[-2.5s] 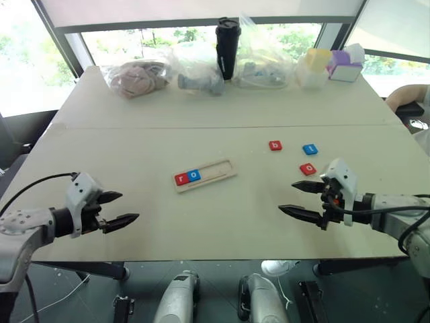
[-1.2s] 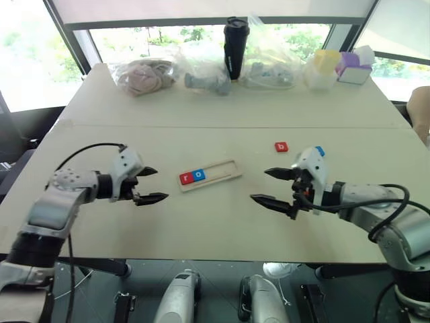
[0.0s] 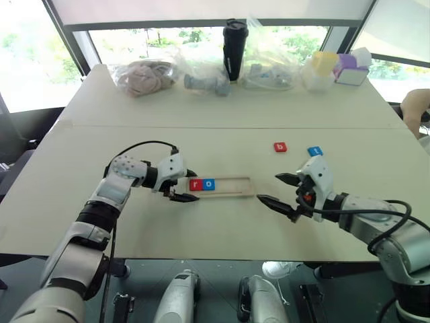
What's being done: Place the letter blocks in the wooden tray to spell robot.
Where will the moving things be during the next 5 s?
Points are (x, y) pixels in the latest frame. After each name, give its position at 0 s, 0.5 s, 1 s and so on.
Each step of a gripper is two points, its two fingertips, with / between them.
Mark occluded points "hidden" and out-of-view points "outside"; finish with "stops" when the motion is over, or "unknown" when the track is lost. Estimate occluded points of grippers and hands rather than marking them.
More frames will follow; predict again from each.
red letter b block: (280, 147) (275, 146) (270, 144) (270, 144) (266, 144) (282, 143) (286, 185) (273, 196) (276, 197) (276, 198) (275, 194)
blue letter t block: (315, 151) (310, 150) (304, 147) (304, 147) (300, 146) hidden (302, 147) stops
left gripper: (198, 176)/(200, 199) (191, 175)/(193, 199) (180, 170)/(183, 195) (169, 168)/(180, 193) (165, 170)/(180, 193) (172, 176)/(186, 199) (179, 174)/(190, 197) (179, 182)/(189, 207) (173, 184)/(182, 209) (164, 189)/(173, 215) (164, 186)/(175, 213)
right gripper: (274, 176)/(256, 196) (284, 166)/(264, 182) (287, 153)/(264, 165) (278, 141)/(255, 147) (271, 140)/(258, 144) (285, 138)/(274, 142) (291, 180)/(277, 186) (281, 188)/(257, 192) (277, 177)/(265, 203) (275, 182)/(271, 207) (273, 186)/(271, 201)

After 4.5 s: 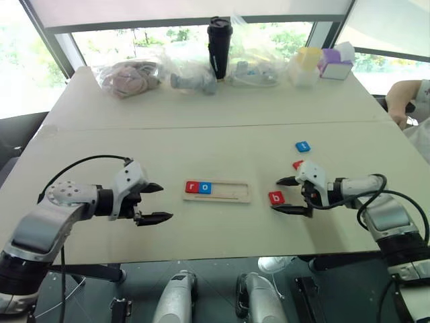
red letter b block: (276, 198) (275, 194) (232, 178) (217, 182) (215, 186) stops
left gripper: (164, 189)/(173, 215) (164, 186)/(175, 213) (166, 186)/(176, 212) (164, 186)/(175, 211) (164, 186)/(176, 211) (165, 186)/(177, 211) (167, 185)/(179, 210) (168, 185)/(180, 210) (168, 186)/(180, 211) (168, 182)/(179, 207) (170, 181)/(181, 206)
right gripper: (275, 182)/(271, 207) (273, 186)/(271, 201) (231, 170)/(226, 184) (216, 176)/(212, 189) (214, 178)/(210, 192) (215, 168)/(206, 194) (215, 165)/(203, 189) (226, 152)/(212, 174) (255, 121)/(236, 135) (301, 139)/(278, 152) (302, 155)/(284, 164)

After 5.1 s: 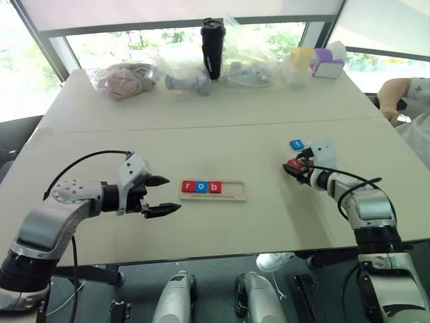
red letter o block: (295, 164) (298, 161) (289, 179) (281, 193) (277, 192) (280, 193) (266, 189) (241, 182) (229, 184) (224, 186) (224, 186)
right gripper: (300, 156)/(283, 165) (303, 157)/(290, 160) (294, 171)/(275, 175) (289, 181)/(267, 189) (299, 178)/(288, 201) (283, 179)/(278, 205) (268, 182)/(265, 196) (245, 176)/(243, 190) (232, 178)/(232, 192) (228, 178)/(226, 193) (227, 178)/(226, 193)

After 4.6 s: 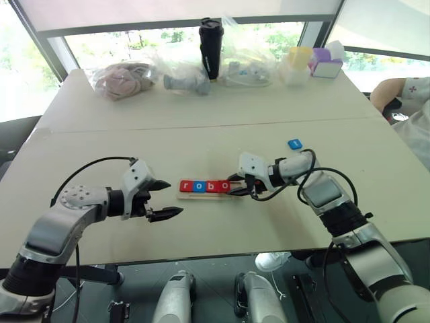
blue letter t block: (295, 144) (295, 144) (295, 144) hidden (291, 142) (289, 143) (304, 144) (292, 168) (283, 188) stops
left gripper: (171, 185)/(184, 209) (171, 185)/(184, 209) (171, 185)/(184, 209) (173, 184)/(185, 208) (176, 180)/(189, 204) (175, 182)/(188, 206) (175, 183)/(188, 207) (178, 183)/(191, 207) (181, 182)/(193, 206) (181, 181)/(192, 205) (177, 182)/(189, 206)
right gripper: (227, 178)/(226, 193) (227, 178)/(226, 193) (227, 171)/(225, 187) (242, 138)/(233, 160) (297, 134)/(278, 142) (294, 138)/(281, 143) (308, 139)/(296, 144) (297, 163)/(282, 167) (290, 177)/(272, 185) (302, 171)/(285, 193) (293, 177)/(283, 193)

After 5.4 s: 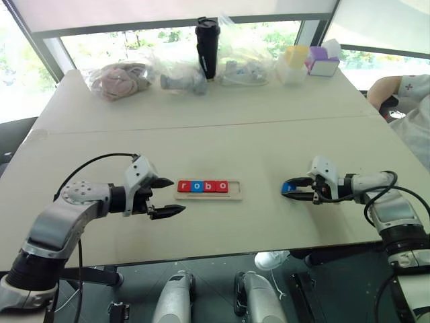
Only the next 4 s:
blue letter t block: (288, 188) (286, 190) (283, 192) (273, 190) (249, 185) (237, 186) (232, 186) stops
left gripper: (175, 183)/(186, 207) (176, 182)/(187, 207) (177, 182)/(188, 207) (178, 182)/(189, 206) (178, 181)/(190, 205) (179, 182)/(191, 206) (180, 182)/(193, 207) (170, 184)/(185, 206) (163, 186)/(178, 206)
right gripper: (286, 181)/(282, 194) (283, 180)/(278, 198) (284, 181)/(278, 201) (278, 184)/(275, 197) (254, 178)/(252, 192) (241, 179)/(240, 192) (237, 179)/(236, 192) (254, 159)/(245, 179) (268, 145)/(252, 166)

